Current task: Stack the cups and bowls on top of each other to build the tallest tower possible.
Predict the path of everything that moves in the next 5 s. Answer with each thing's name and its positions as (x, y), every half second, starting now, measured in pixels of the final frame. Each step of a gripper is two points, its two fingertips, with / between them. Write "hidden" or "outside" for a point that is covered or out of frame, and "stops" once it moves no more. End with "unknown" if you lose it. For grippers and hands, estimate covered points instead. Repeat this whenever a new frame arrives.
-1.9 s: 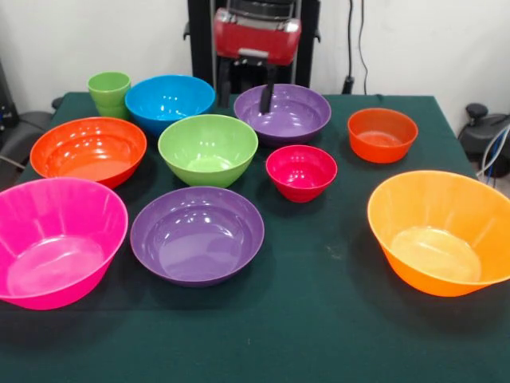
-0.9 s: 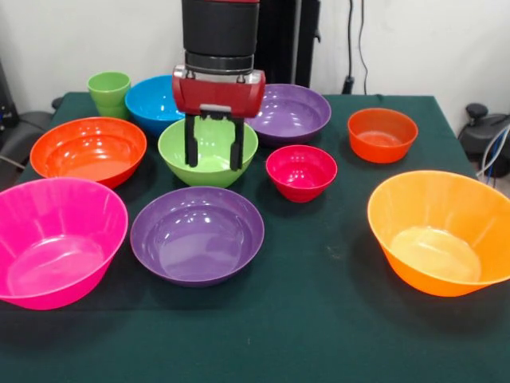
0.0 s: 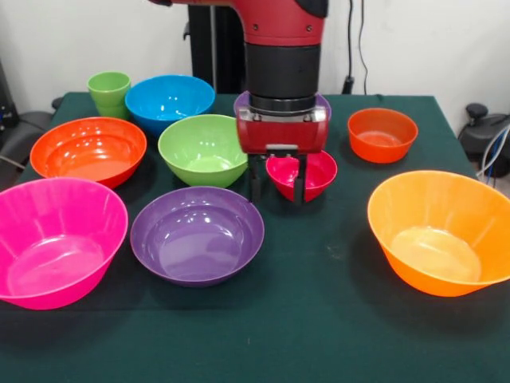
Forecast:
shallow purple bowl: (197, 236) (197, 236) (197, 236) (197, 236) (197, 236) (202, 234) (198, 234) (192, 224) (190, 185) (189, 162) (188, 145)
gripper: (294, 203)/(261, 202) (314, 211)/(283, 211) (307, 211)/(276, 210) (290, 204)/(258, 202) (285, 221)/(253, 219) (285, 230)/(257, 229) (263, 229)/(263, 229) (255, 215)/(255, 215) (251, 169)/(251, 169) (249, 147)/(249, 147) (250, 133)/(250, 133)

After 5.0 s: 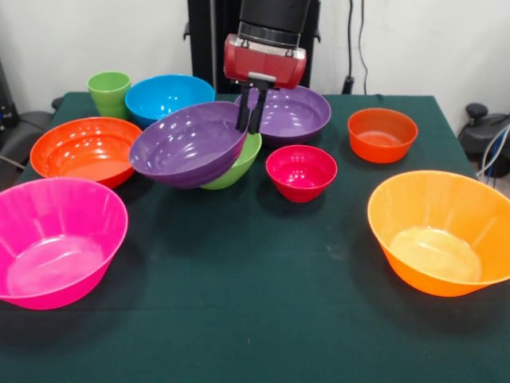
shallow purple bowl: (188, 145) (196, 133) (209, 134) (214, 138) stops
gripper: (251, 131)/(251, 131) (255, 121)/(255, 121) (261, 123)/(261, 123) (277, 123)/(250, 115) (277, 113)/(249, 104) (289, 110)/(260, 102) (323, 118)/(294, 110) (374, 128)/(344, 120) (382, 145)/(352, 136) (386, 167)/(356, 157) (405, 176)/(373, 167)

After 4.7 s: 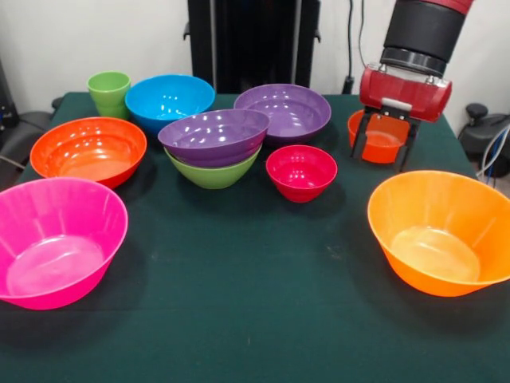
gripper: (393, 170)/(362, 160) (405, 182)/(373, 172) (379, 196)/(349, 185) (371, 201)/(341, 189) (374, 204)/(345, 192) (368, 216)/(339, 204) (364, 220)/(336, 208) (366, 220)/(338, 208) (378, 217)/(349, 206) (388, 215)/(358, 204) (388, 216)/(358, 205)

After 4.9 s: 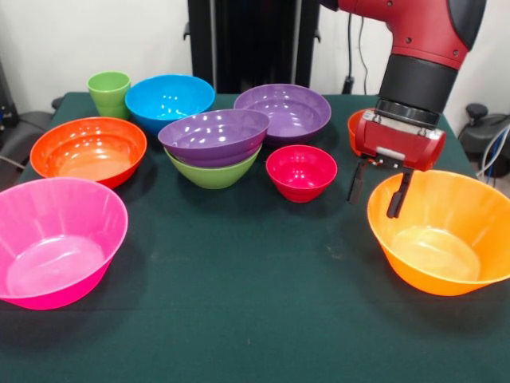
large light orange bowl: (445, 232) (445, 232) (445, 232) (445, 232) (445, 237) (445, 243) (448, 242) (448, 234) (412, 219) (334, 201) (275, 173)
gripper: (388, 216)/(358, 205) (387, 217)/(357, 206) (383, 219)/(354, 208) (383, 219)/(354, 208) (375, 216)/(366, 213) (371, 214)/(371, 214) (373, 214)/(373, 214) (393, 193)/(393, 193) (389, 158)/(389, 158) (325, 137)/(325, 137) (265, 102)/(265, 102)

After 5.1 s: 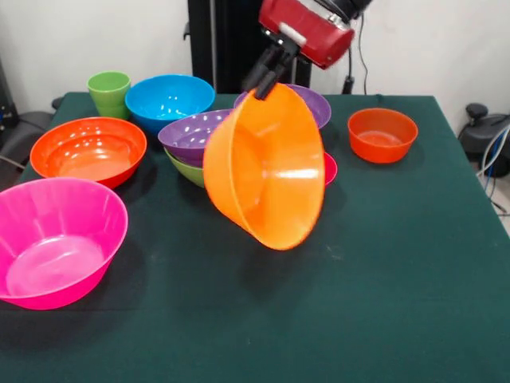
large light orange bowl: (265, 167) (197, 153) (155, 155) (151, 162) (150, 178) (158, 202) (170, 215) (165, 221) (183, 222) (206, 228) (216, 237)
gripper: (250, 91)/(250, 91) (180, 75)/(180, 75) (125, 75)/(125, 75) (126, 82)/(126, 82) (128, 93)/(128, 93) (133, 117)/(133, 117) (145, 135)/(145, 135) (145, 132)/(145, 132) (156, 128)/(156, 128) (191, 140)/(191, 140) (202, 148)/(202, 148)

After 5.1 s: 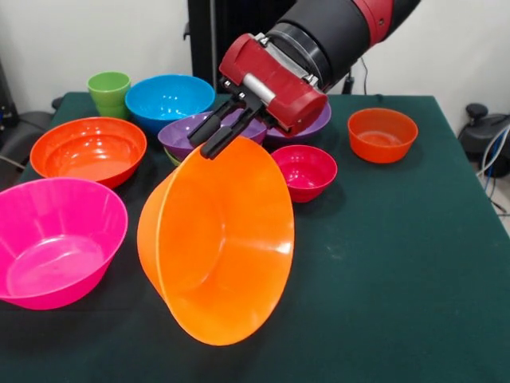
large light orange bowl: (218, 239) (222, 241) (221, 240) (214, 234) (217, 241) (224, 253) (228, 260) (230, 263) (233, 266) (240, 268) (259, 270)
gripper: (202, 148)/(202, 148) (208, 153)/(208, 153) (209, 154)/(209, 154) (203, 148)/(203, 148) (204, 154)/(204, 154) (217, 177)/(217, 177) (213, 187)/(213, 187) (214, 191)/(214, 191) (217, 191)/(217, 191) (228, 191)/(228, 191) (256, 185)/(256, 185)

